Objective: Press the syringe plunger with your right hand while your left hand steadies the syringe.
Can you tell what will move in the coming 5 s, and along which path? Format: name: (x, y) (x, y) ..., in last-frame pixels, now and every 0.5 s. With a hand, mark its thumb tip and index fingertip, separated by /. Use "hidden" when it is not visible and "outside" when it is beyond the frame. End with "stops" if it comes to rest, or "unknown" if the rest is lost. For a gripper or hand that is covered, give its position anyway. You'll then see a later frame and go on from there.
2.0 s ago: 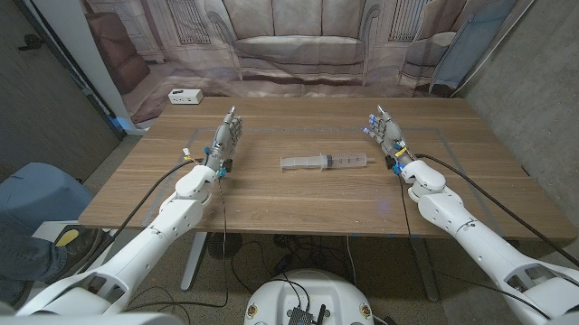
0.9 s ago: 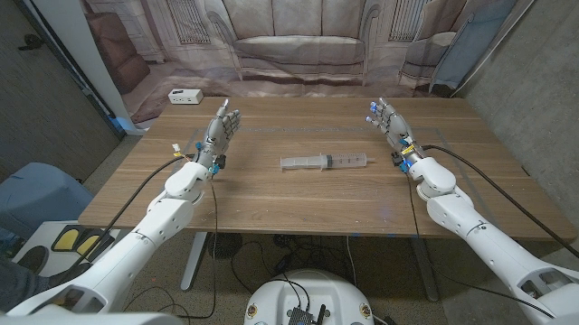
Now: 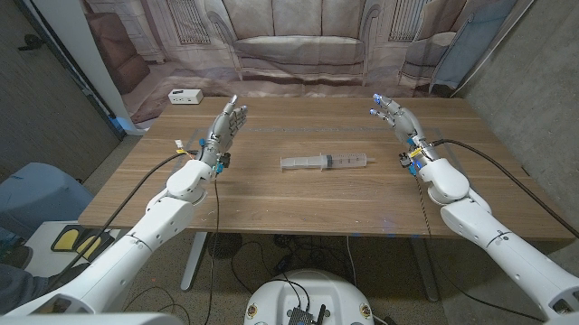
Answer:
right robot hand: (381, 97)/(375, 96) (370, 101)/(372, 95) (361, 107)/(369, 94) (355, 112)/(365, 96) (348, 121)/(358, 102) (342, 131)/(352, 109) (339, 136)/(349, 113) (337, 141)/(345, 116) (334, 145)/(342, 120) (335, 149)/(340, 125) (333, 154)/(336, 128)

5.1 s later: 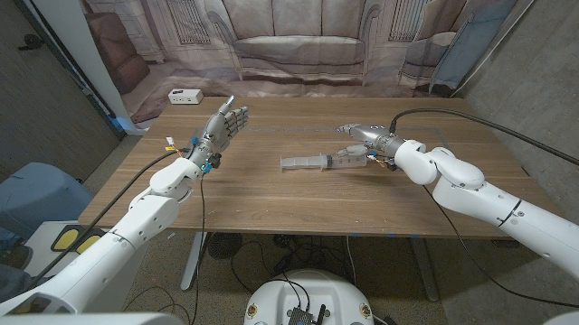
right robot hand: (333, 155)/(336, 129) (332, 159)/(335, 133) (330, 163)/(333, 136) (330, 167)/(332, 140) (333, 169)/(333, 144) (337, 170)/(335, 147) (339, 169)/(334, 150) (339, 169)/(335, 152) (337, 170)/(334, 151) (337, 170)/(335, 150) (337, 165)/(336, 144)

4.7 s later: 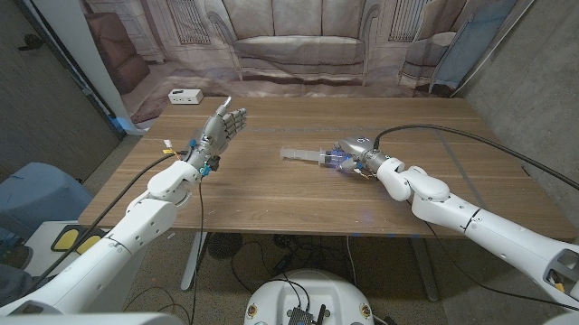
large clear plastic syringe: (326, 158) (327, 152) (328, 151) (329, 149) (330, 145) (330, 138) (330, 130) (329, 124) (328, 118) (327, 113) (325, 111)
left robot hand: (230, 97)/(245, 109) (231, 97)/(245, 108) (231, 95)/(245, 108) (232, 94)/(246, 107) (235, 92)/(247, 104) (237, 88)/(249, 99) (239, 80)/(250, 91) (242, 73)/(252, 83) (245, 67)/(253, 74) (247, 60)/(255, 66) (255, 59)/(261, 63)
right robot hand: (337, 168)/(335, 148) (337, 162)/(337, 142) (336, 161)/(339, 141) (336, 159)/(340, 140) (336, 156)/(343, 138) (337, 150)/(345, 133) (337, 144)/(346, 127) (336, 139)/(346, 123) (335, 135)/(344, 119) (333, 130)/(343, 115) (331, 128)/(341, 113)

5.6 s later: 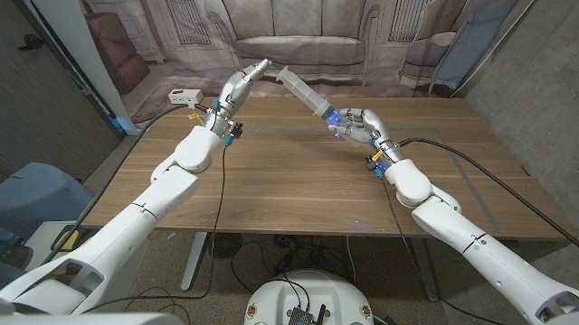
left robot hand: (266, 60)/(271, 62) (273, 62)/(278, 65) (278, 63)/(284, 66) (280, 63)/(286, 65) (282, 65)/(288, 66) (286, 69)/(291, 69) (289, 71)/(294, 71) (293, 74)/(298, 74) (296, 77)/(301, 77) (300, 80)/(305, 80) (302, 82)/(306, 82)

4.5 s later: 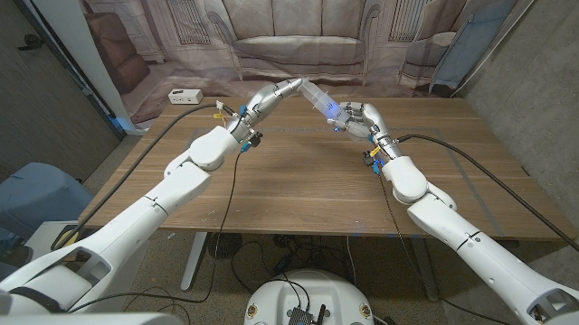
left robot hand: (300, 80)/(305, 80) (302, 82)/(306, 82) (304, 83)/(309, 83) (308, 85)/(312, 85) (312, 87)/(316, 87) (315, 89)/(318, 89) (317, 91)/(320, 91) (317, 91)/(321, 91) (316, 91)/(320, 91) (316, 91)/(319, 91) (311, 89)/(315, 90)

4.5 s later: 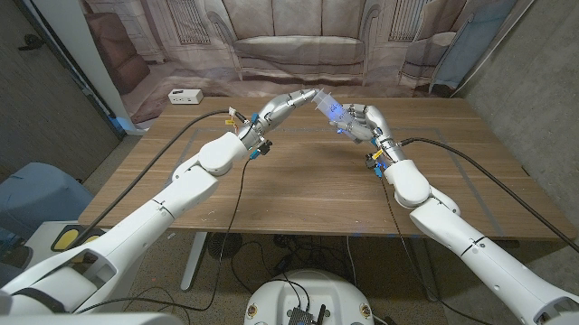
large clear plastic syringe: (340, 116) (341, 117) (342, 117) (343, 117) (343, 117) (343, 119) (344, 121) (343, 123) (342, 127) (342, 132) (342, 136)
left robot hand: (316, 91)/(319, 91) (311, 89)/(315, 90) (306, 87)/(310, 89) (298, 86)/(305, 88) (287, 85)/(293, 88) (279, 84)/(285, 88) (274, 85)/(281, 90) (272, 88)/(278, 94) (269, 89)/(274, 95) (265, 87)/(270, 94) (263, 87)/(266, 93)
right robot hand: (330, 123)/(343, 107) (331, 123)/(344, 107) (332, 123)/(344, 107) (333, 123)/(345, 107) (333, 123)/(346, 107) (334, 125)/(346, 109) (335, 127)/(346, 110) (335, 131)/(343, 112) (334, 135)/(342, 116) (334, 140)/(340, 120) (334, 145)/(339, 125)

